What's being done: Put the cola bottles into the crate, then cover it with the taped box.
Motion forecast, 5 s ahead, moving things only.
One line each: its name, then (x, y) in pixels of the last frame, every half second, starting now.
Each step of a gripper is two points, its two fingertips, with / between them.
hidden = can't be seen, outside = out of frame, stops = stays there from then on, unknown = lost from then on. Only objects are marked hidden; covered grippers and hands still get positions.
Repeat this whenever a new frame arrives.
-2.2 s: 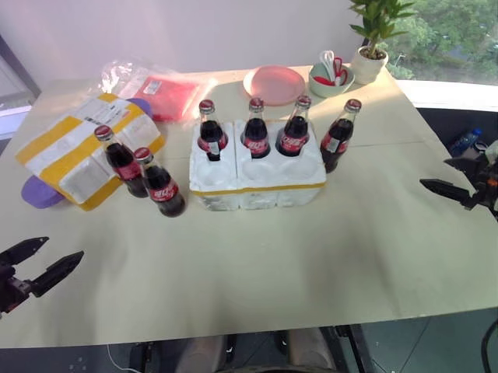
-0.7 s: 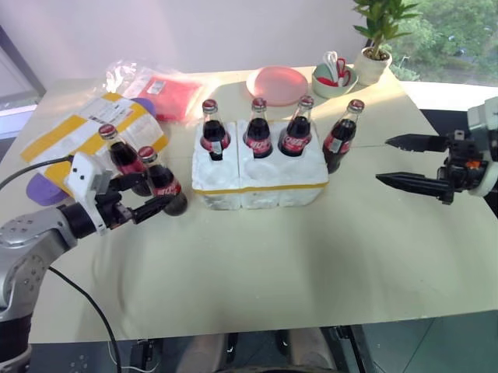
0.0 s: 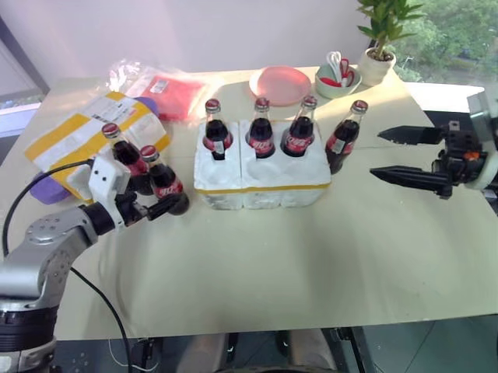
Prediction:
glass cola bottle: (167, 183) (165, 180) (171, 164) (249, 133) (263, 133) (264, 149) (266, 156) (269, 156) stops
glass cola bottle: (131, 161) (132, 160) (132, 158) (133, 157) (133, 157) (132, 157) (134, 157) (138, 156) (142, 155) (141, 154) (143, 150)
white foam box with yellow tape: (98, 148) (99, 146) (99, 143) (98, 143) (99, 143) (98, 144) (100, 144) (104, 142) stops
left gripper: (153, 178)/(181, 197) (157, 174)/(184, 191) (172, 163)/(196, 183) (250, 131)/(269, 154) (261, 129)/(280, 150) (259, 140)/(280, 165) (224, 145)/(250, 168) (171, 145)/(201, 162) (118, 145)/(152, 156) (138, 143)/(167, 152) (144, 139)/(172, 148)
right gripper: (377, 134)/(369, 170) (364, 140)/(360, 181) (363, 141)/(359, 182) (365, 141)/(358, 180) (364, 145)/(355, 184) (356, 144)/(346, 182) (349, 144)/(340, 181) (346, 144)/(338, 181) (342, 144)/(337, 180) (350, 142)/(343, 178) (353, 144)/(343, 179)

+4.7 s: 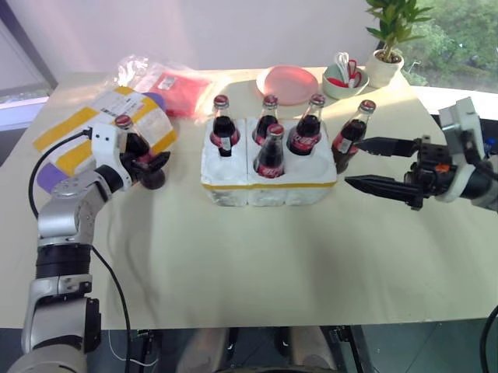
glass cola bottle: (270, 157) (272, 157) (269, 157) (269, 157) (267, 157) (264, 156) (258, 156) stops
glass cola bottle: (141, 154) (145, 148) (191, 106) (216, 142) (221, 159) (216, 159) (211, 159) stops
glass cola bottle: (349, 138) (352, 138) (348, 138) (348, 138) (345, 137) (341, 137) (339, 136) (355, 103) (331, 116) (304, 147) (299, 155)
white foam box with yellow tape: (105, 141) (107, 139) (103, 140) (103, 139) (102, 140) (97, 143) (91, 145) stops
left gripper: (142, 143)/(170, 152) (146, 136)/(174, 145) (202, 95)/(226, 111) (222, 134)/(244, 149) (211, 142)/(232, 168) (204, 150)/(221, 185) (206, 147)/(225, 182) (206, 147)/(228, 181) (203, 151)/(224, 184) (193, 157)/(213, 189) (78, 184)/(106, 206)
right gripper: (352, 144)/(344, 179) (353, 145)/(342, 179) (355, 149)/(342, 183) (360, 149)/(345, 183) (374, 144)/(347, 160) (360, 138)/(332, 143) (347, 135)/(322, 140) (354, 99)/(331, 106) (330, 114)/(308, 127) (305, 140)/(285, 161) (359, 124)/(346, 153)

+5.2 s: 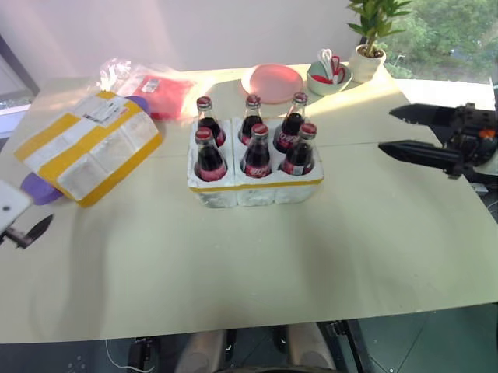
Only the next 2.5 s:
white foam box with yellow tape: (89, 148) (92, 145) (95, 143) (99, 115) (153, 35) (254, 99)
left gripper: (22, 197)/(54, 214) (33, 176)/(56, 185) (35, 173)/(53, 178) (34, 146)/(47, 151) (49, 64)/(61, 71) (160, 105)/(166, 113)
right gripper: (388, 113)/(378, 145) (408, 99)/(396, 138) (427, 101)/(414, 140) (432, 109)/(415, 144) (439, 113)/(419, 141) (432, 117)/(411, 143)

